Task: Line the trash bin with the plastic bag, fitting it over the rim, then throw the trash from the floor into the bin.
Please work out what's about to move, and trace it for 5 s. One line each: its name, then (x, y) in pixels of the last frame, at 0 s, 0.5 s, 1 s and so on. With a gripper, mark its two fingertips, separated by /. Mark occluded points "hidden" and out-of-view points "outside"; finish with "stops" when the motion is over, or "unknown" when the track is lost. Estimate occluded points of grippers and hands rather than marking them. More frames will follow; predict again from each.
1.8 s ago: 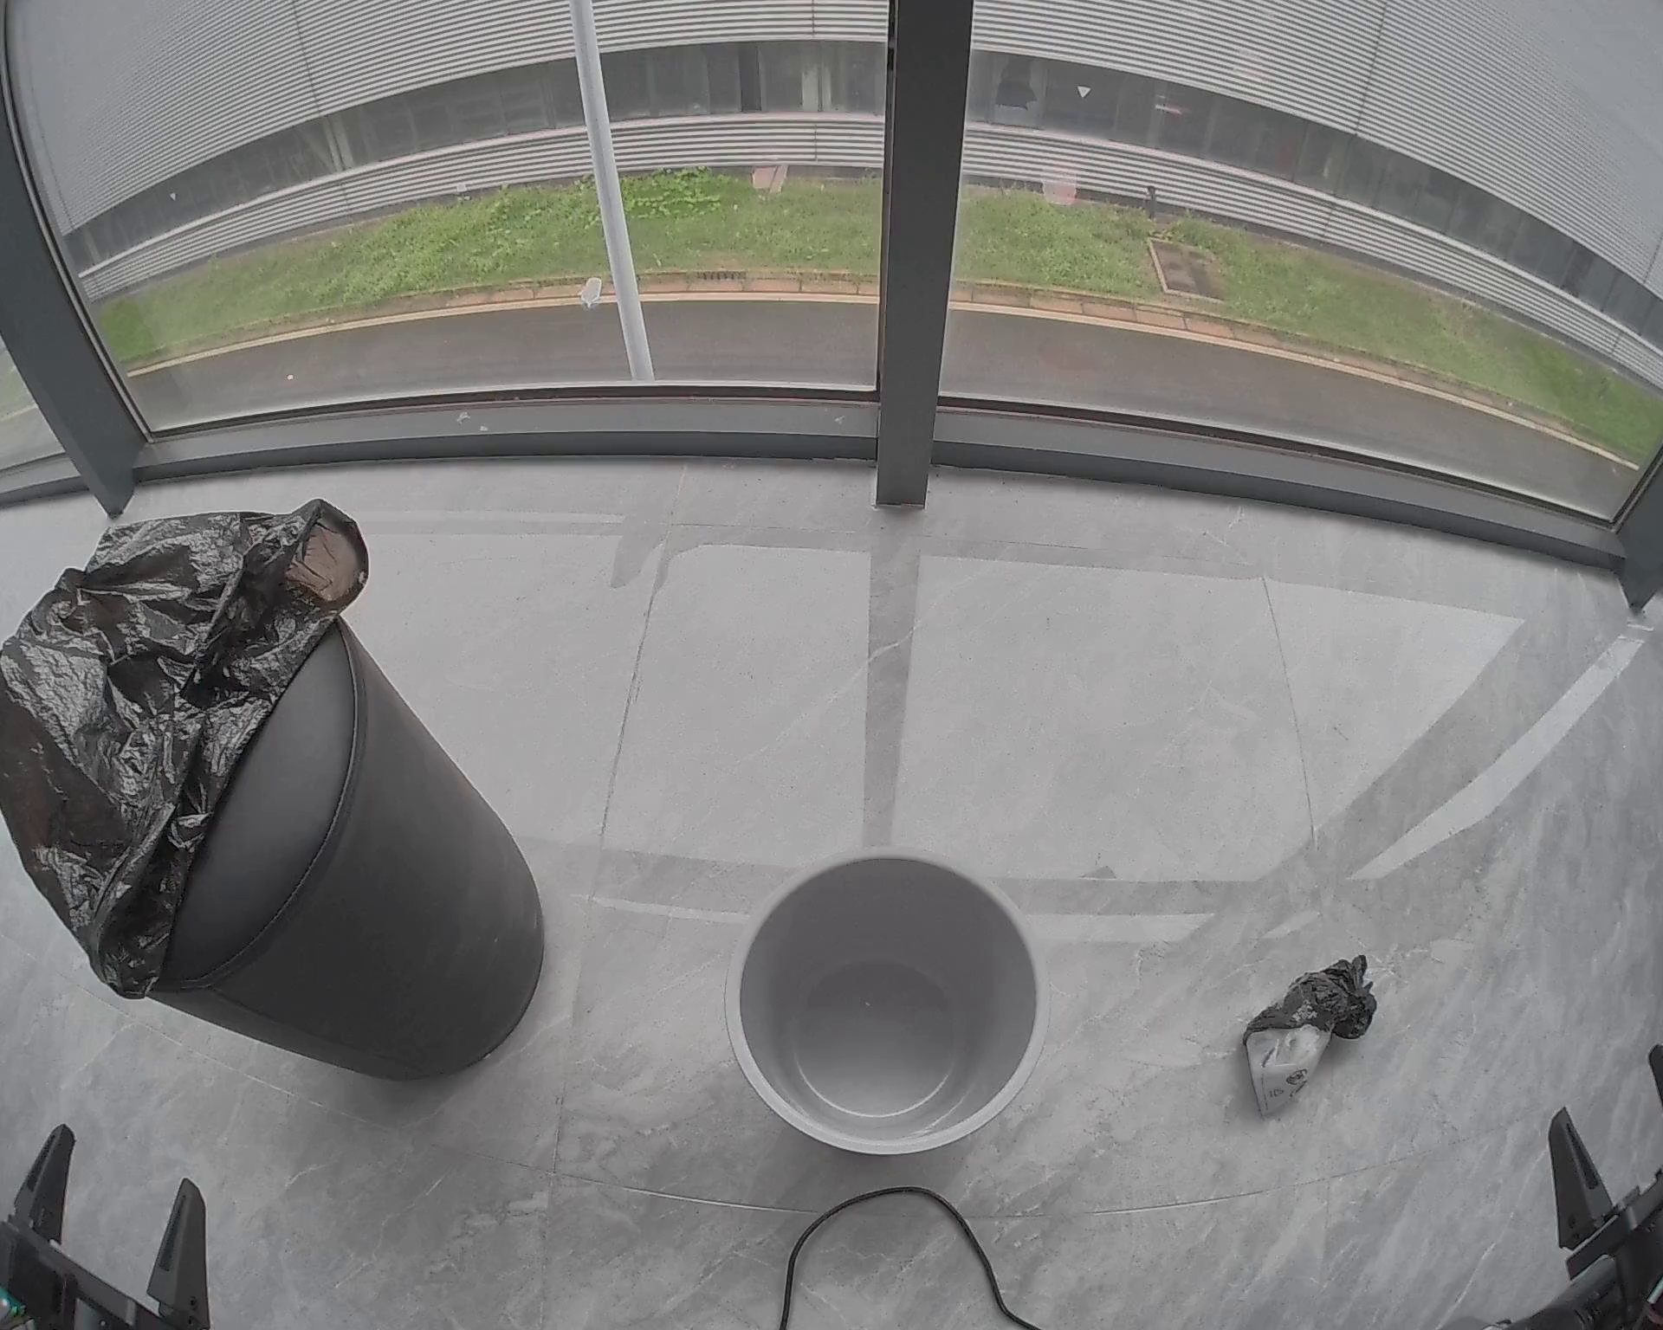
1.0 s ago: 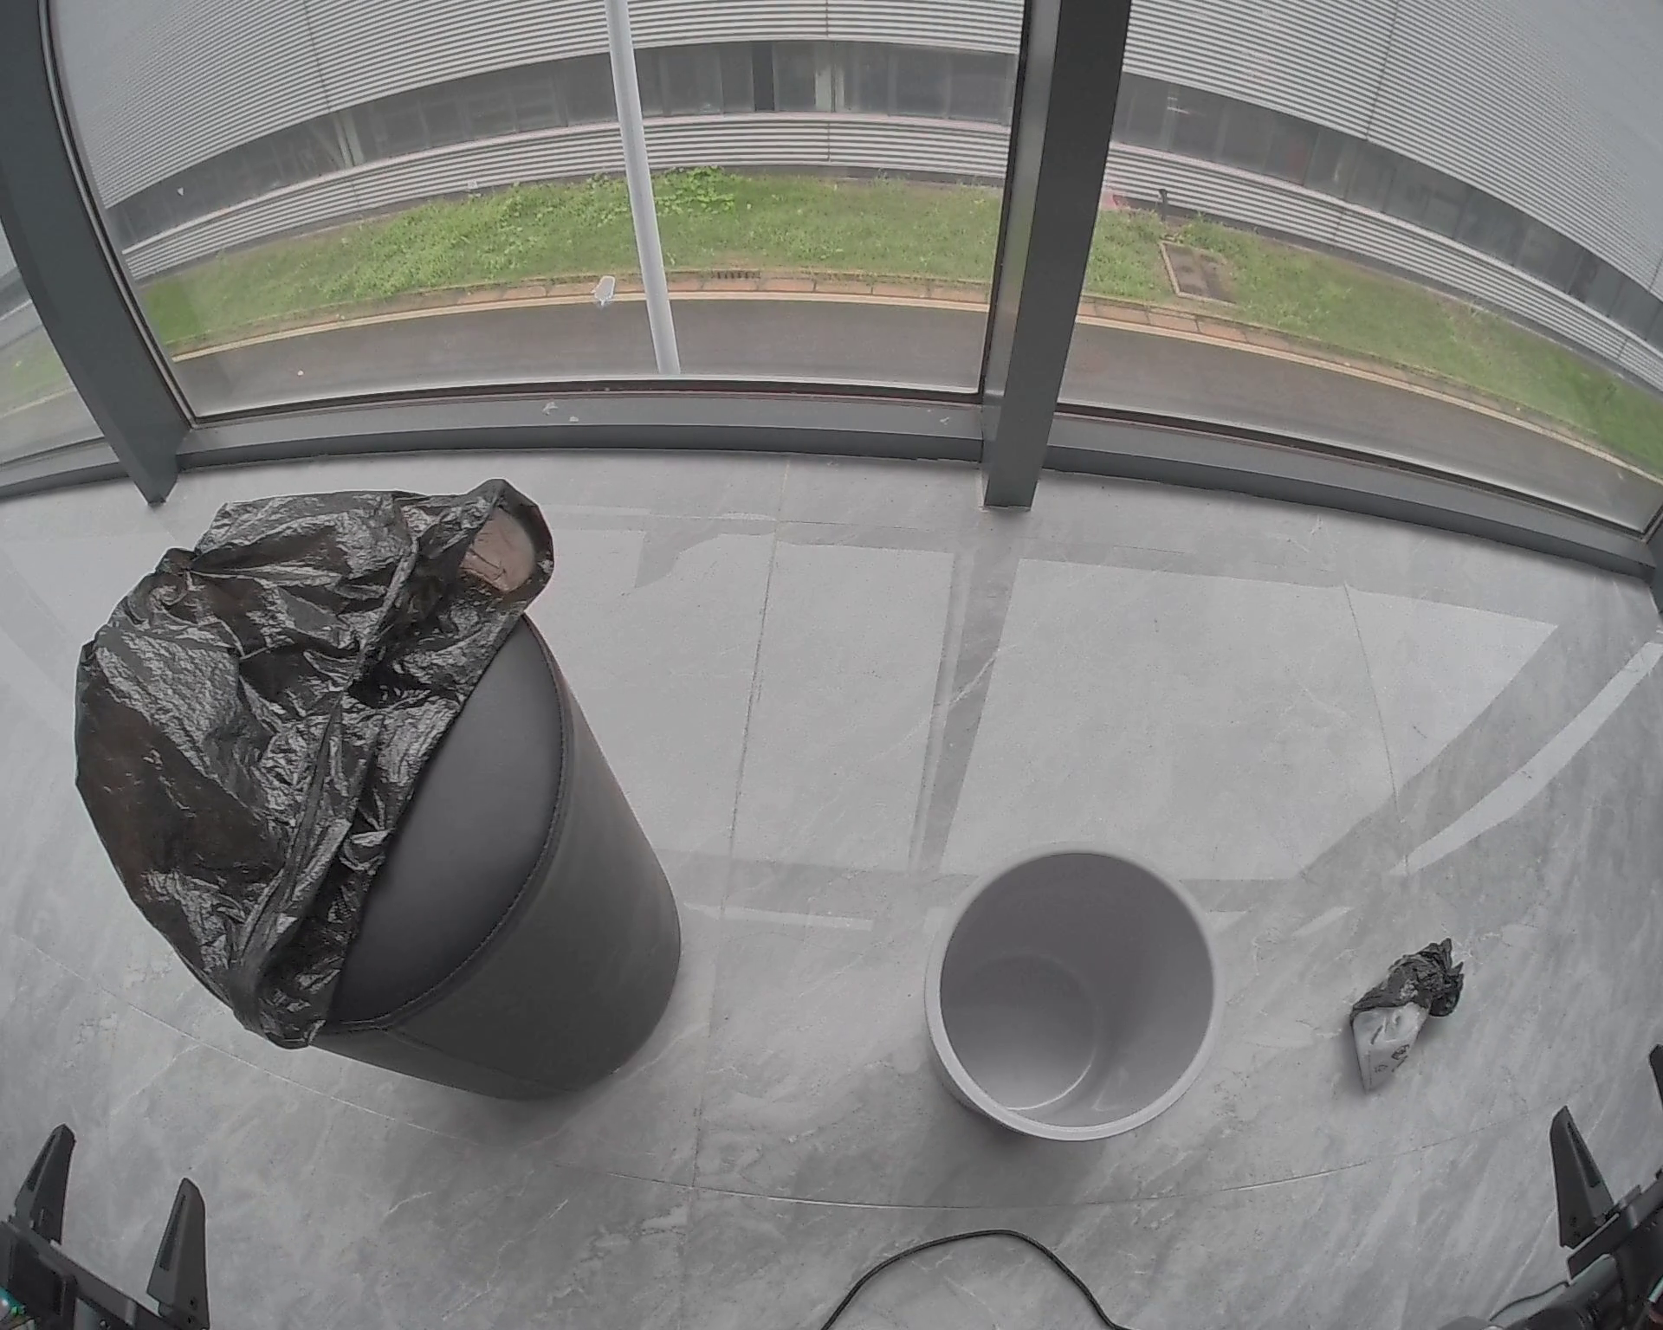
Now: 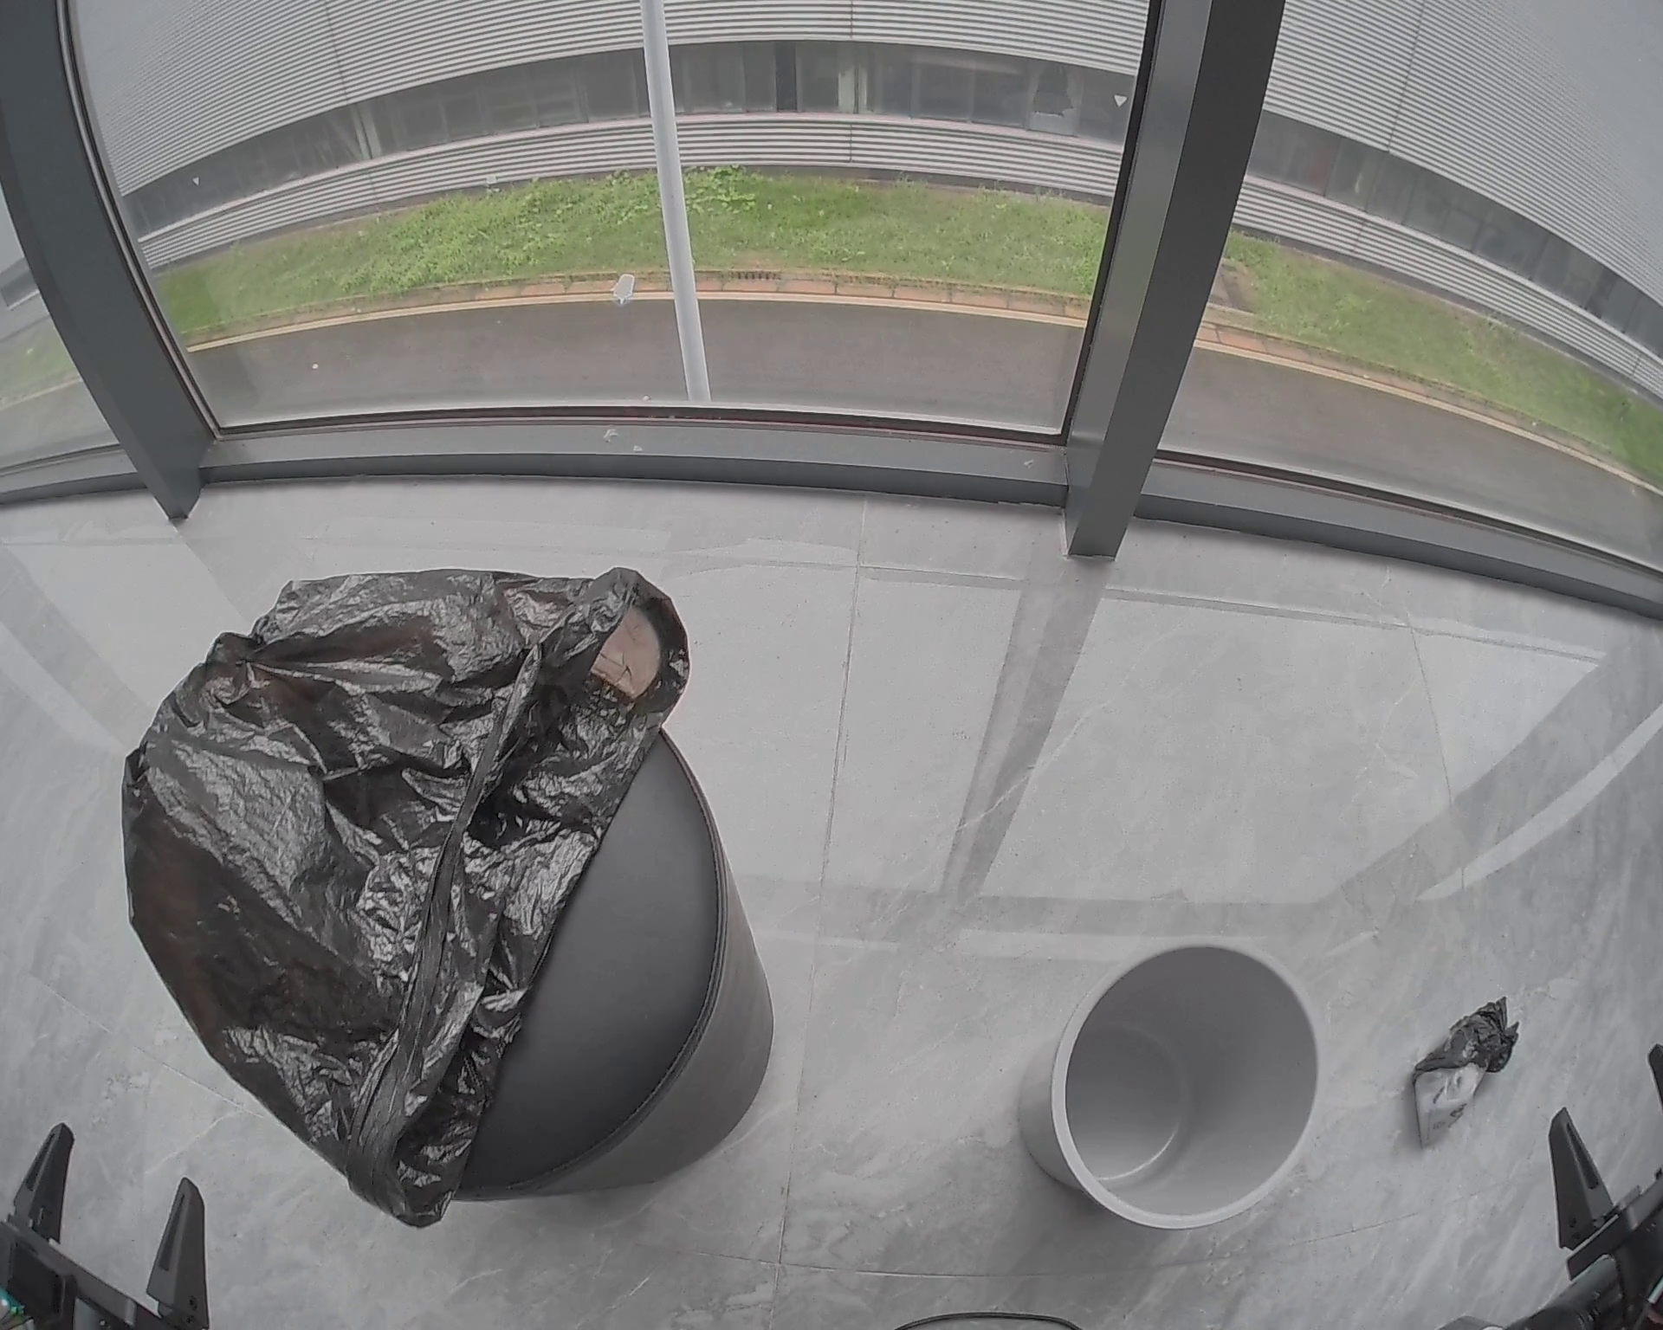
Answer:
black plastic bag: (385, 857) (376, 887) (367, 918) (364, 930) (364, 930) (365, 928) (368, 924) (372, 920) (377, 917) (375, 886) (382, 812)
crumpled black and white wrapper: (1460, 1068) (1460, 1083) (1460, 1098) stops
robot's left gripper: (71, 1131)/(189, 1185) (70, 1129)/(187, 1183) (68, 1073)/(167, 1188) (271, 1191)/(359, 1280) (309, 1196)/(420, 1272) (335, 1165)/(456, 1229) (354, 1146)/(479, 1232) (350, 1109)/(475, 1181) (399, 1156)/(412, 1163) (379, 1061)/(386, 1066) (294, 801)/(301, 809)

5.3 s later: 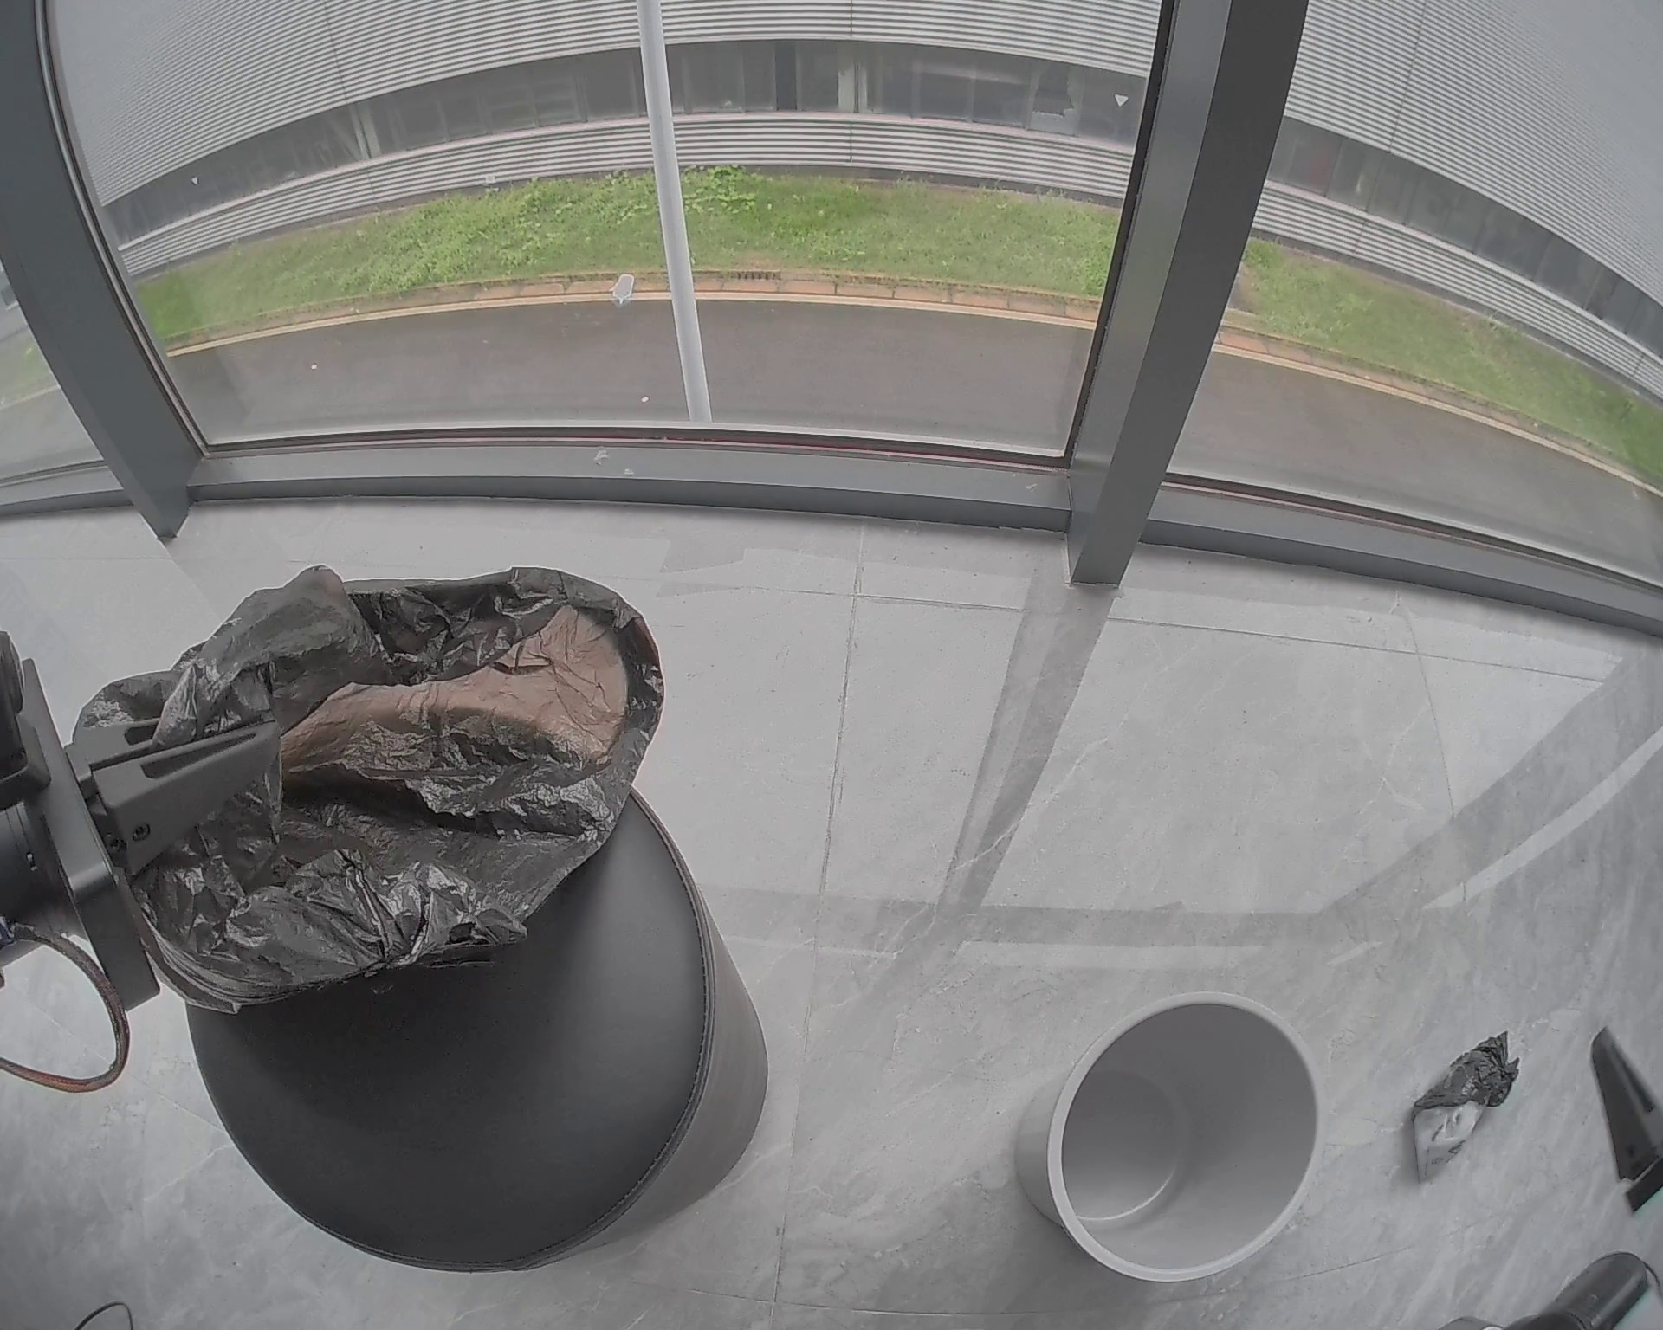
black plastic bag: (377, 782) (383, 778) (389, 775) (405, 829) (390, 907) (381, 930) (373, 935) (370, 923) (424, 905) (618, 857) (729, 868)
robot's left gripper: (261, 721)/(267, 729) (235, 737)/(242, 747) (247, 631)/(253, 641) (299, 884)/(306, 899) (169, 907)/(175, 923) (148, 927)/(154, 943) (143, 938)/(149, 954) (145, 940)/(151, 956) (191, 893)/(198, 908) (354, 617)/(361, 622) (560, 625)/(568, 630)
robot's right gripper: (1615, 1029)/outside (1548, 643)/(1612, 582) (956, 541)/(1093, 467) (741, 684)/(883, 583) (730, 853)/(856, 713) (687, 897)/(800, 746) (633, 828)/(745, 695) (651, 760)/(730, 668) (687, 749)/(691, 743) (973, 779)/(976, 770) (1238, 822)/(1239, 812)

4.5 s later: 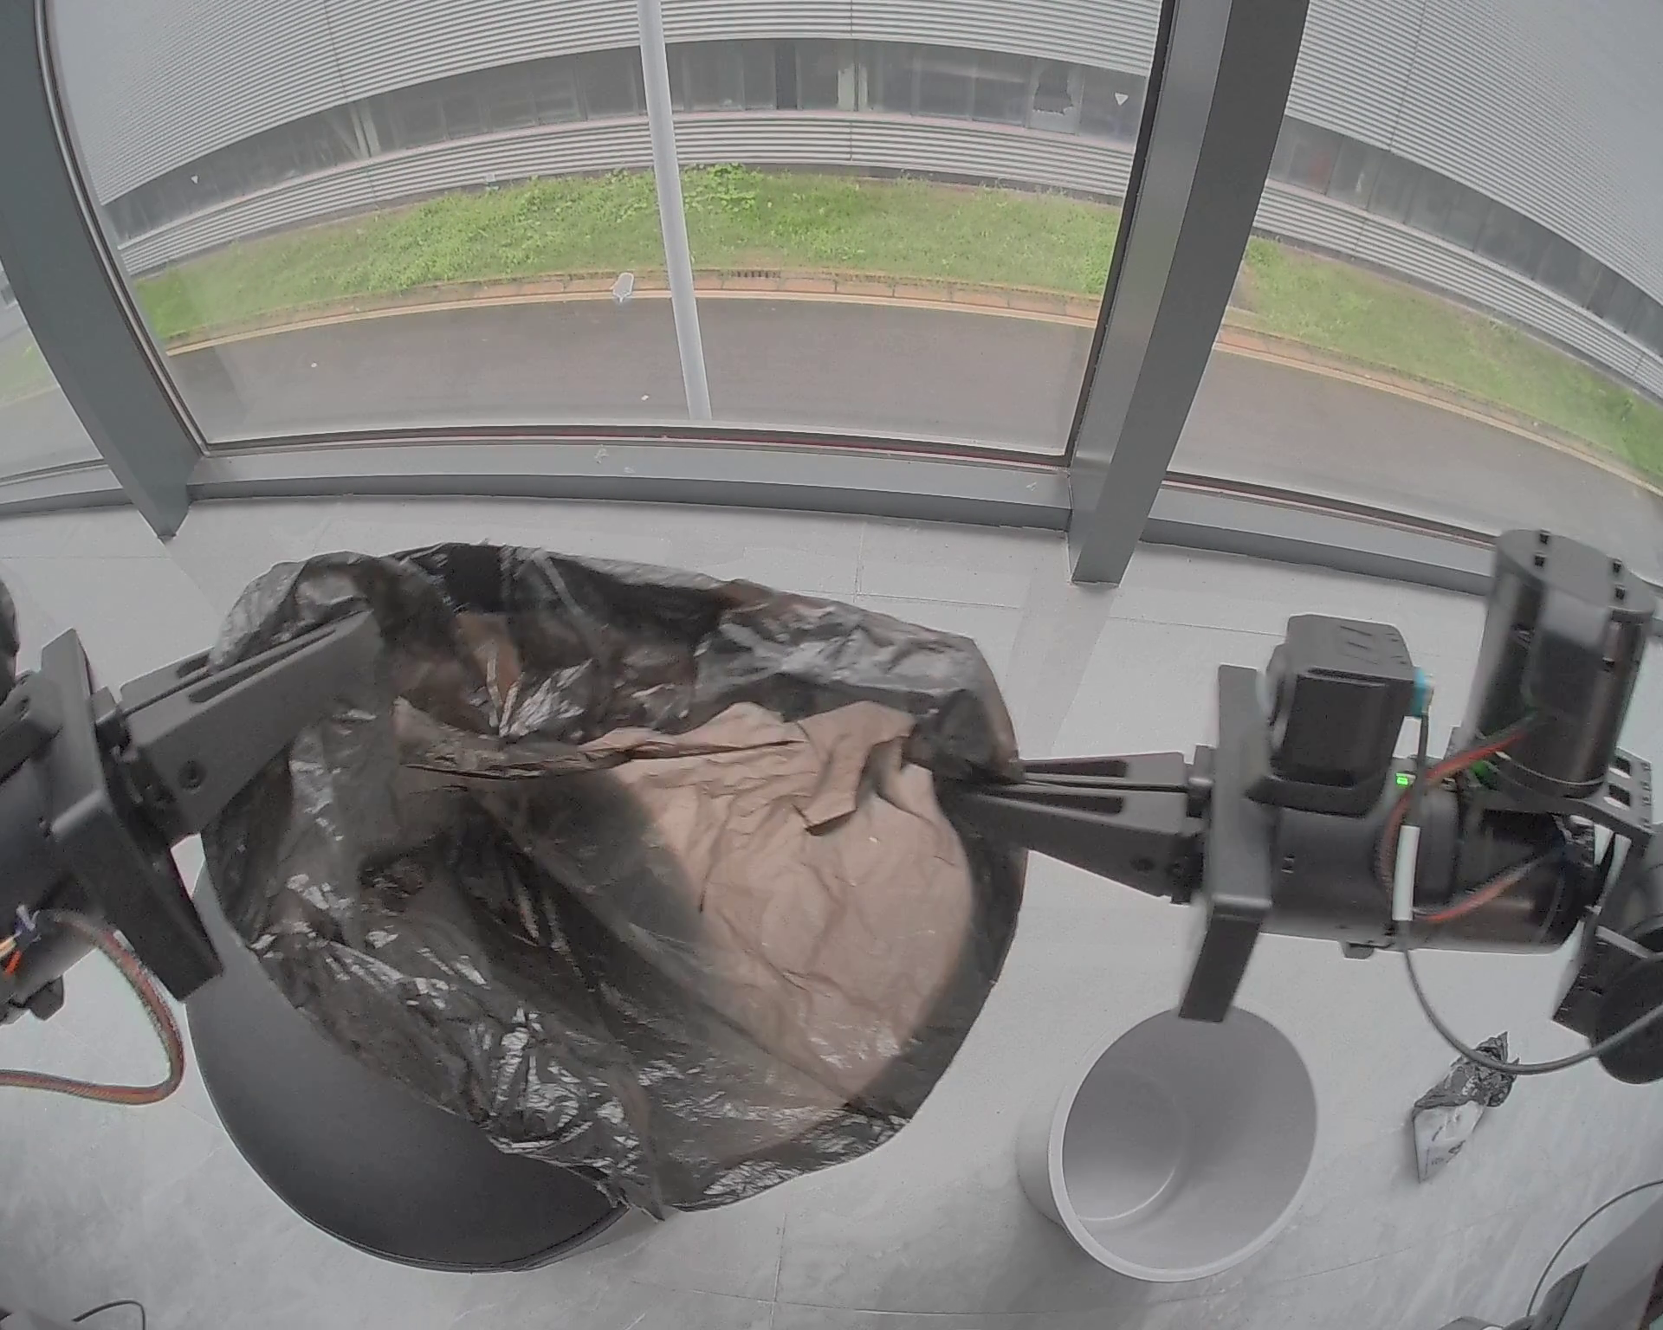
black plastic bag: (618, 857) (729, 868) (840, 880) (951, 891) (953, 928) (959, 955) (957, 961) (934, 945) (940, 930) (990, 956) (943, 940)
crumpled black and white wrapper: (1460, 1104) (1429, 1114) (1398, 1123) (1367, 1133) (1360, 1082) (1354, 1024) (1351, 979) stops
robot's left gripper: (354, 617)/(361, 622) (560, 625)/(568, 630) (618, 753)/(626, 759) (666, 887)/(672, 893) (707, 954)/(712, 960) (676, 896)/(679, 899) (737, 894)/(740, 897) (749, 885)/(751, 885) (793, 819)/(794, 817) (855, 829)/(856, 826) (832, 874)/(833, 871)
robot's right gripper: (973, 779)/(976, 770) (1238, 822)/(1239, 812) (1291, 832)/(1292, 822) (1301, 858)/(1301, 847) (1304, 890)/(1304, 880) (1266, 957)/(1267, 947) (1197, 970)/(1199, 964) (1087, 960)/(1090, 957) (1068, 982)/(1071, 981) (1128, 1027)/(1132, 1027) (1042, 949)/(1045, 950)

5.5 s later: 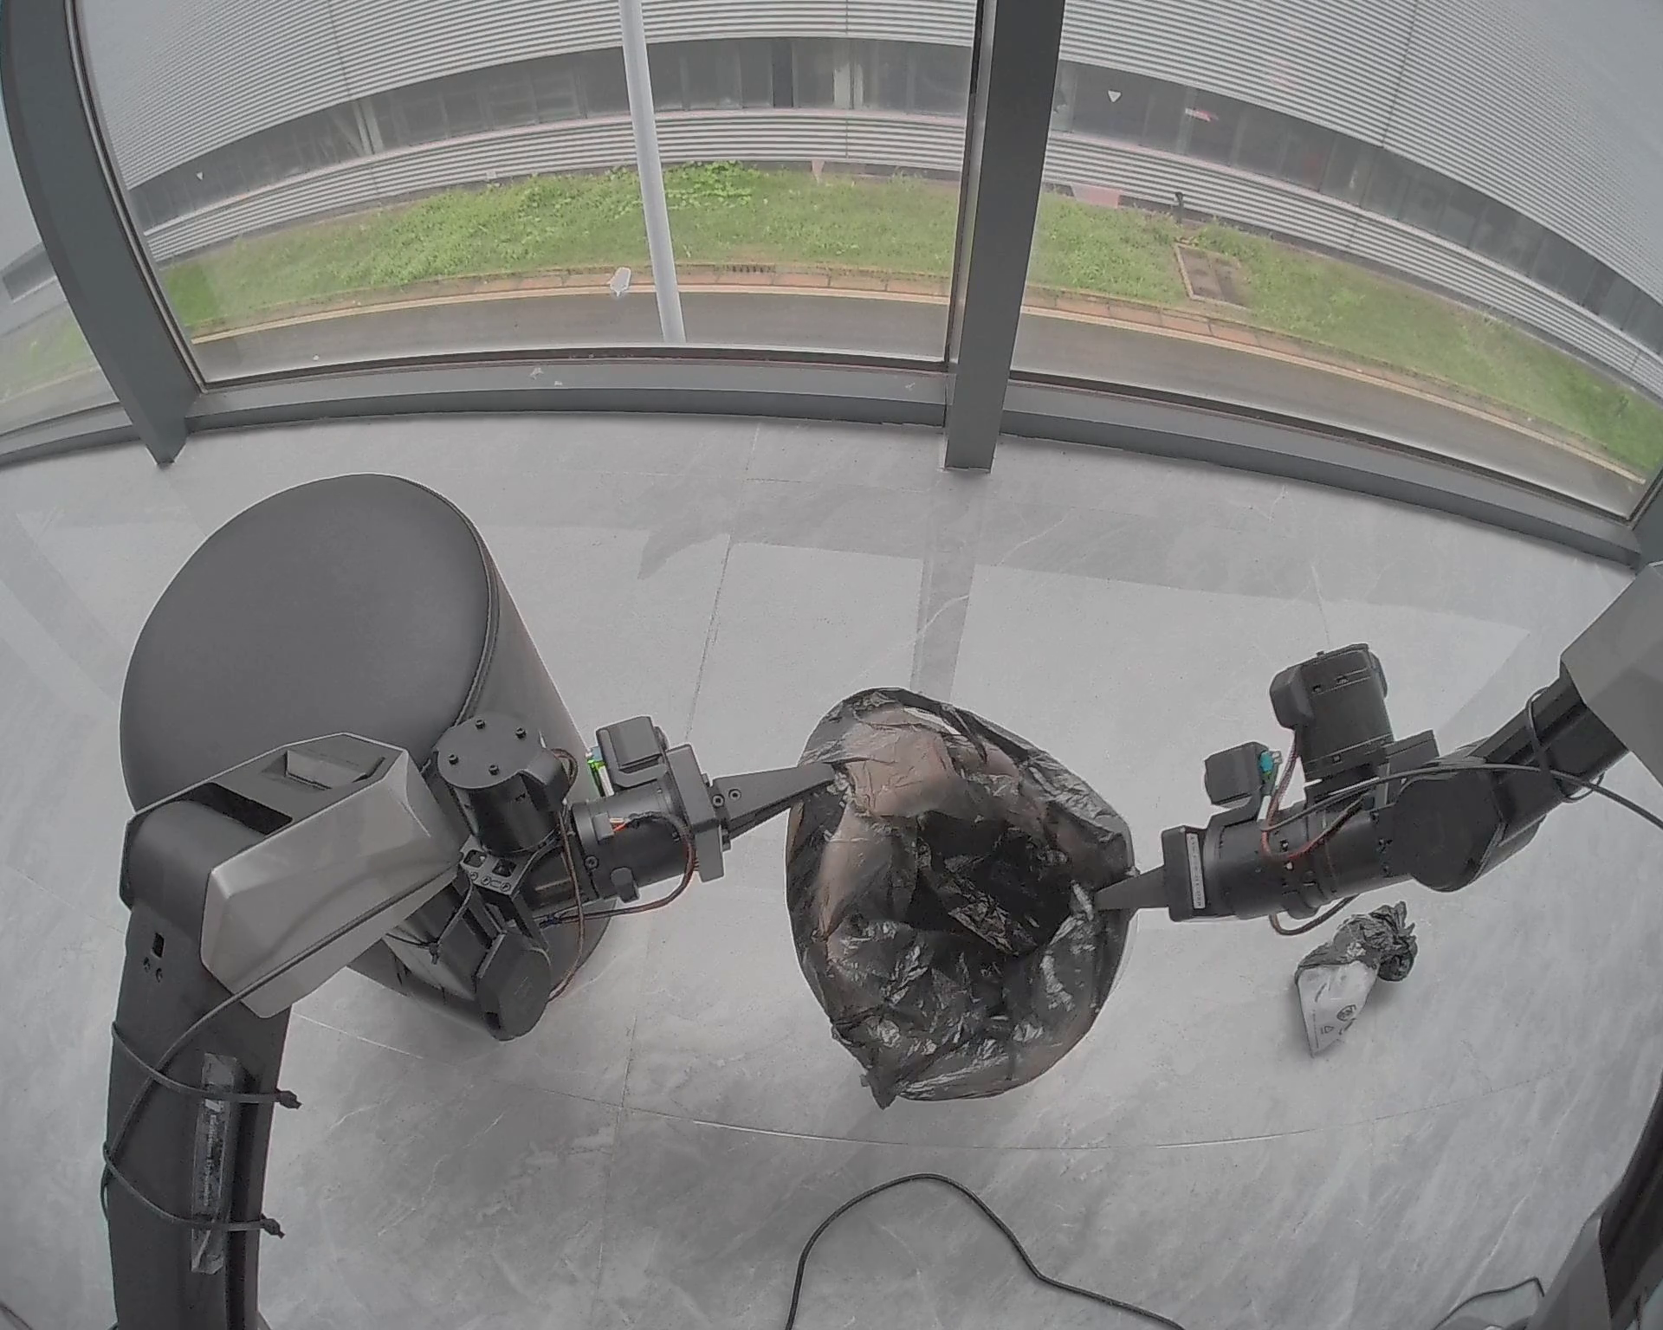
black plastic bag: (956, 894) (983, 898) (931, 911) (971, 895) (984, 901) (997, 907) (994, 912) (982, 917) stops
robot's left gripper: (828, 775)/(829, 772) (874, 790)/(875, 787) (782, 772)/(783, 769) (863, 792)/(864, 790) (854, 813)/(855, 811) (839, 823)/(840, 821) (830, 823)/(831, 821) (831, 837)/(833, 835) (826, 890)/(828, 889) (802, 906)/(804, 906) (801, 911)/(803, 910)
robot's right gripper: (1102, 893)/(1106, 893) (1135, 884)/(1138, 883) (1044, 914)/(1047, 912) (1116, 817)/(1119, 814) (1127, 796)/(1129, 793) (1189, 838)/(1192, 835) (1176, 856)/(1206, 827) (1157, 853)/(1216, 797) (1136, 758)/(1208, 704) (1135, 851)/(1206, 796) (1129, 871)/(1199, 817)

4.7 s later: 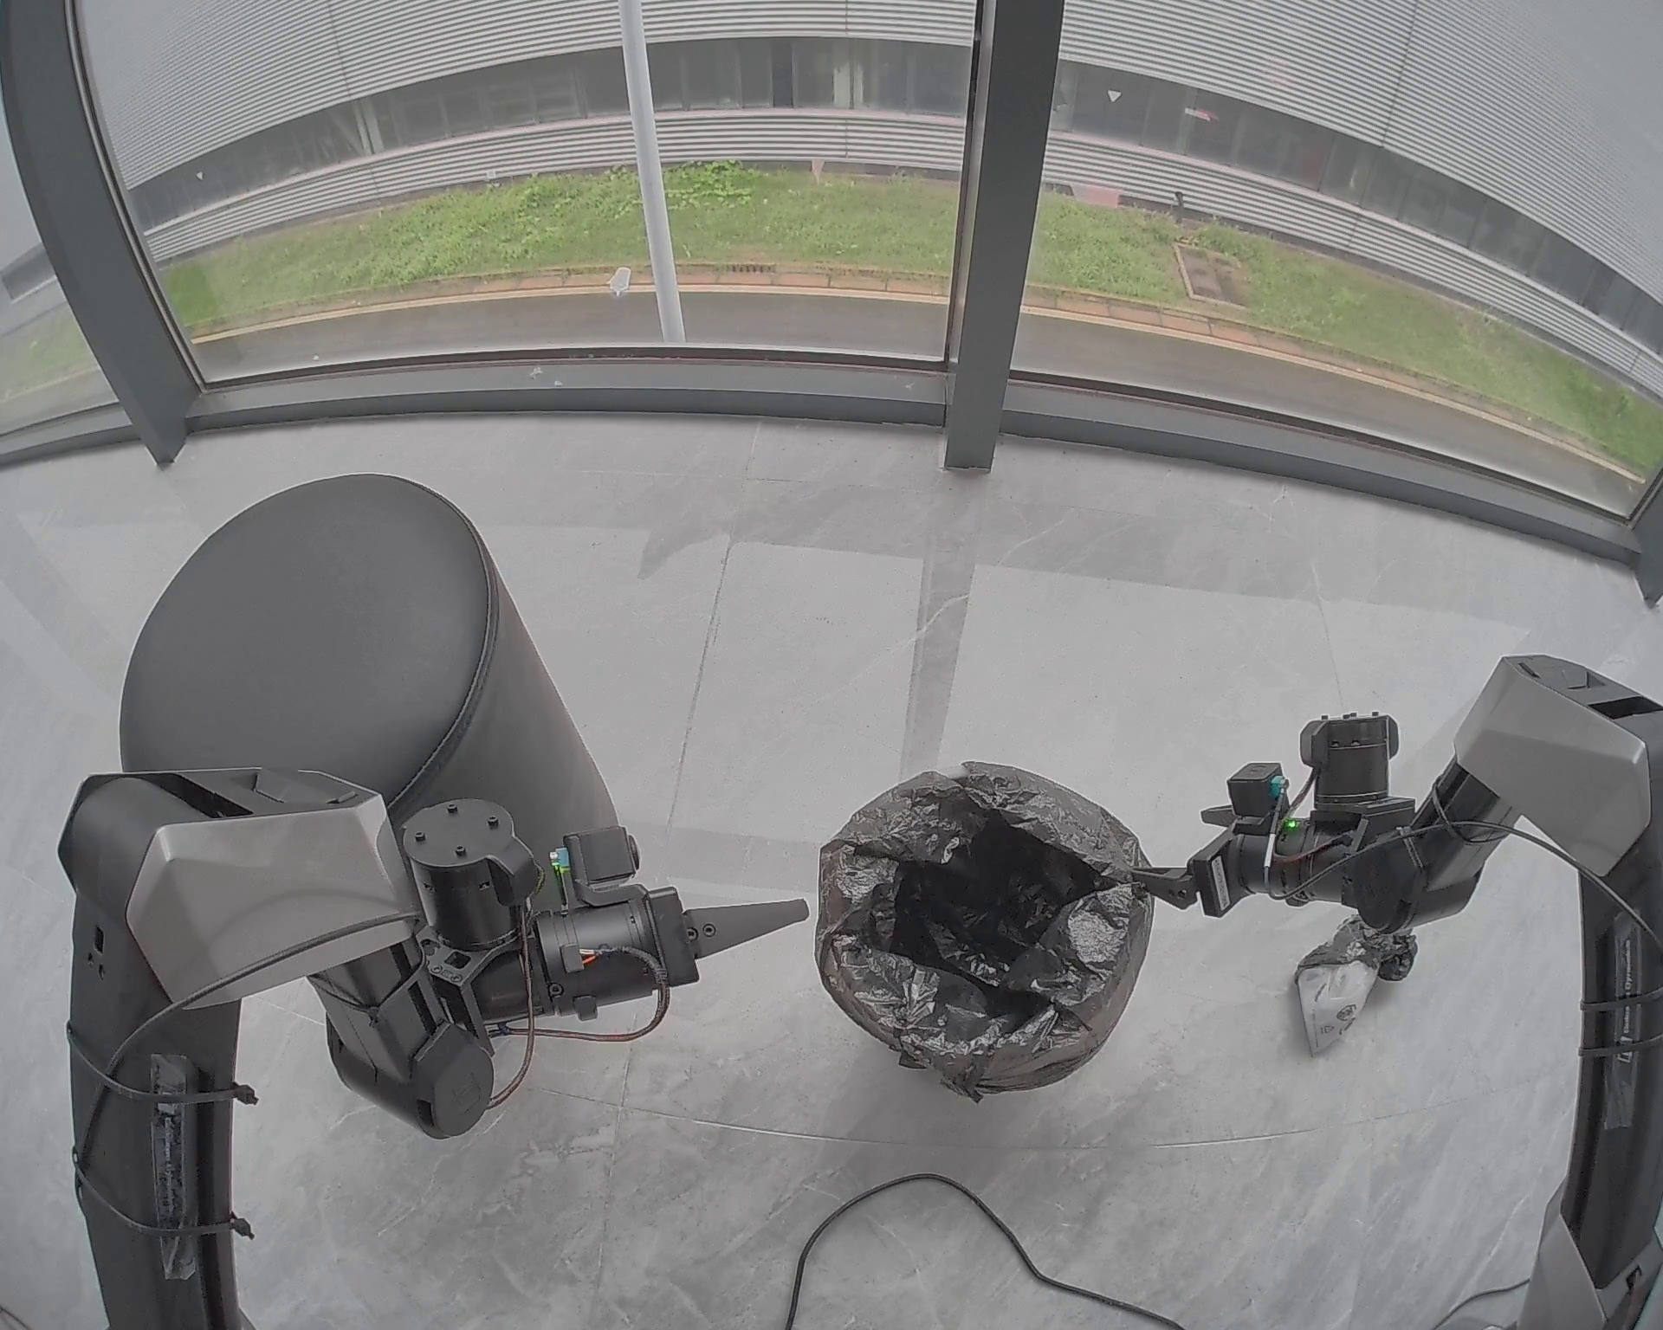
black plastic bag: (982, 925) (980, 927) (991, 904) (1002, 871) (988, 825) (931, 825) (859, 849) (864, 904) (886, 940) stops
crumpled black and white wrapper: (1351, 974) (1351, 974) (1356, 957) (1358, 933) (1348, 901) (1317, 901) (1276, 923) (1283, 964) (1297, 987) (1297, 987) (1276, 1044)
robot's left gripper: (801, 907)/(803, 907) (801, 913)/(803, 912) (791, 896)/(793, 895) (800, 902)/(803, 901) (798, 897)/(802, 897) (798, 908)/(802, 908) (794, 912)/(797, 912) (799, 912)/(802, 912) (797, 932)/(801, 932) (792, 967)/(795, 967) (797, 1001)/(801, 1002)
robot's right gripper: (1135, 865)/(1205, 811) (1116, 891)/(1185, 837) (1144, 892)/(1214, 837) (1182, 863)/(1254, 807) (1288, 849)/(1345, 774) (1365, 835)/(1418, 767) (1353, 851)/(1404, 785) (1324, 866)/(1373, 801) (1314, 877)/(1360, 817) (1302, 977)/(1344, 930) (1269, 1047)/(1311, 1006)

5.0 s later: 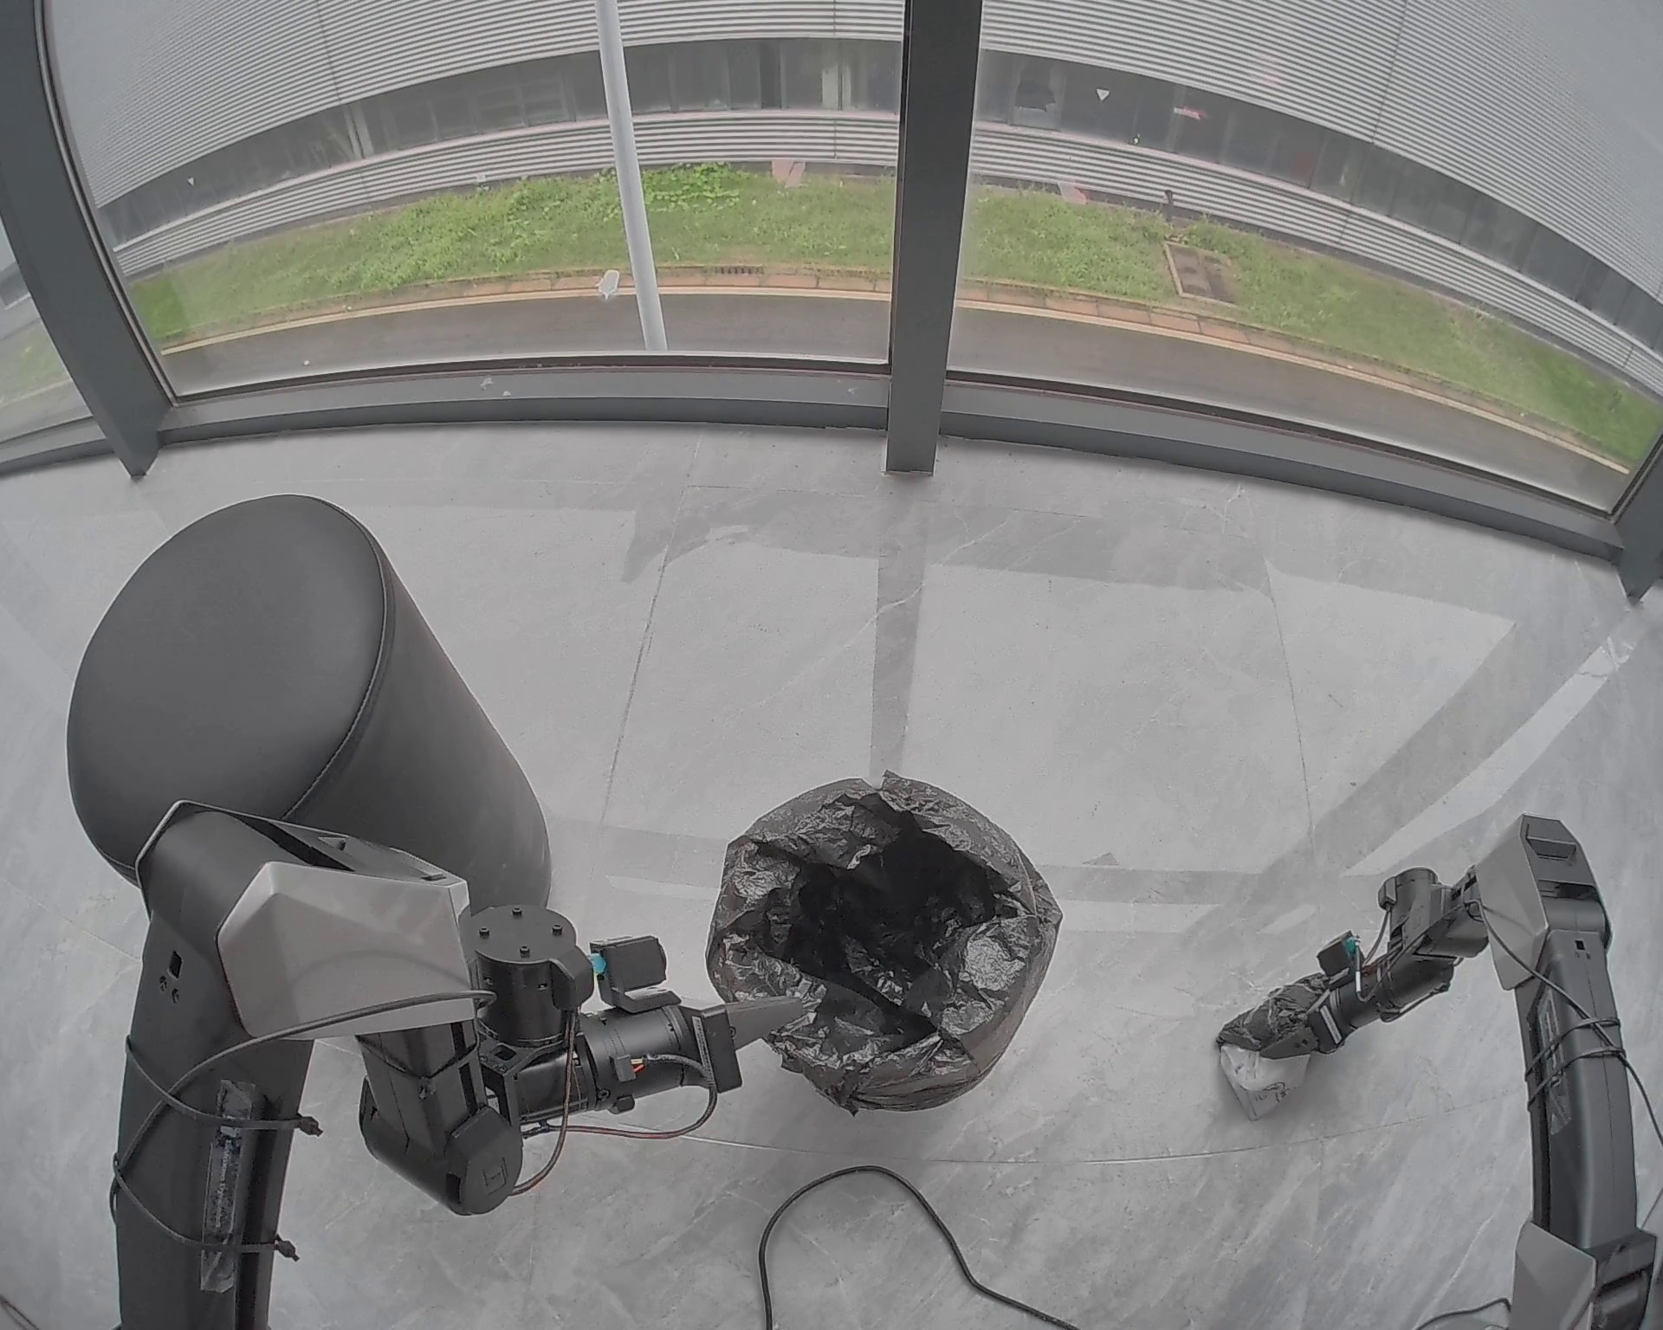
black plastic bag: (886, 940) (886, 940) (886, 940) (889, 940) (961, 943) stops
crumpled black and white wrapper: (1276, 1044) (1291, 1036) (1325, 865) (1125, 699) (1084, 901) (977, 925) (954, 935) (951, 927) (920, 940) stops
robot's left gripper: (797, 1001)/(801, 1002) (796, 977)/(800, 978) (790, 915)/(794, 916) (771, 875)/(775, 876) (775, 838)/(780, 839) (775, 857)/(780, 857) (756, 860)/(760, 860) (748, 861)/(753, 862) (734, 848)/(739, 849) (678, 841)/(683, 842) (471, 830)/(475, 832)
robot's right gripper: (1269, 1047)/(1311, 1006) (1305, 1018)/(1308, 1015) (1342, 848)/(1346, 846) (1141, 673)/(1146, 672) (1106, 861)/(1111, 857) (993, 886)/(998, 880) (963, 902)/(970, 893) (922, 918)/(975, 845) (960, 883)/(1016, 813) (1278, 870)/(1326, 814) outside

